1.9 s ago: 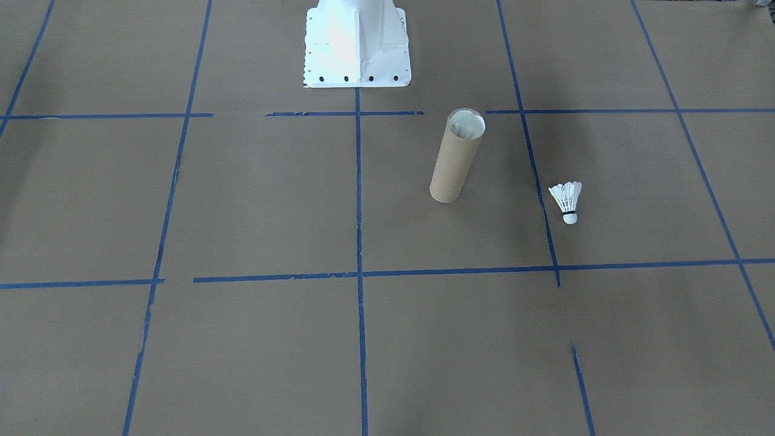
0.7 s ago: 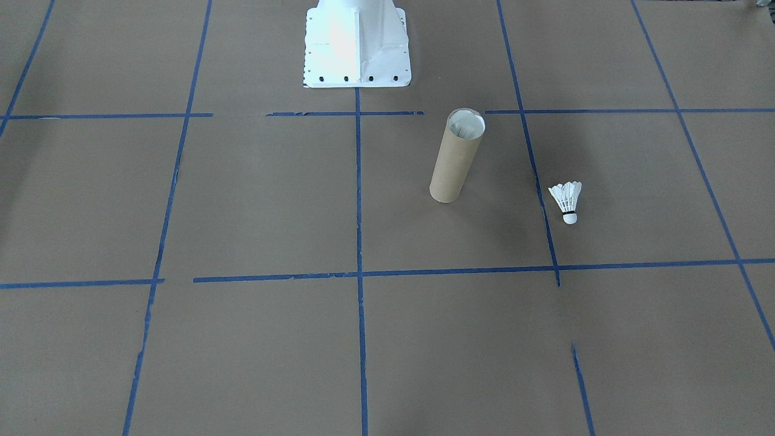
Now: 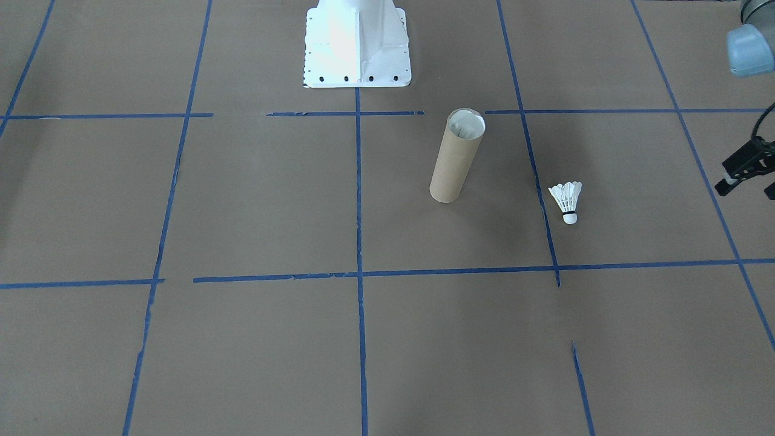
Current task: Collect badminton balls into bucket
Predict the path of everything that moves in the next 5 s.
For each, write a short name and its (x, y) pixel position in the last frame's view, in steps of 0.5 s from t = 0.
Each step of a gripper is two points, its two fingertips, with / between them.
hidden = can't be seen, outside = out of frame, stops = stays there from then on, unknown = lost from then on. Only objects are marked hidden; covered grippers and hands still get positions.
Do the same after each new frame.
white badminton shuttlecock: (567, 200) (567, 200) (567, 200) (567, 200) (567, 200) (567, 200) (567, 200) (569, 202) (570, 199) (572, 192) (578, 170)
black robot gripper: (721, 193)/(770, 196) (660, 188)/(692, 192) (599, 183)/(613, 188) (565, 178)/(569, 187) (565, 174)/(572, 192) (564, 176)/(573, 198) (562, 186)/(571, 203) (567, 194)/(571, 200) (570, 193)/(573, 197) (572, 187)/(576, 192) (574, 164)/(578, 169)

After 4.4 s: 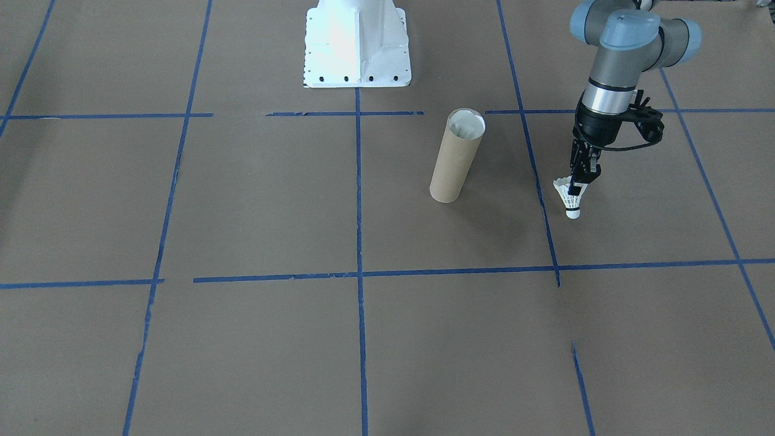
white badminton shuttlecock: (572, 195) (577, 173) (583, 151) (582, 131) (545, 120) (507, 110) (480, 104) (479, 106) (477, 109) (470, 120) (465, 127)
black robot gripper: (572, 190)/(575, 195) (574, 168)/(578, 173) (577, 145)/(580, 150) (573, 125)/(577, 129) (533, 116)/(537, 120) (493, 107)/(497, 111) (465, 101)/(469, 105) (465, 103)/(469, 106) (465, 105)/(470, 108) (454, 112)/(488, 106) (473, 124)/(529, 114)

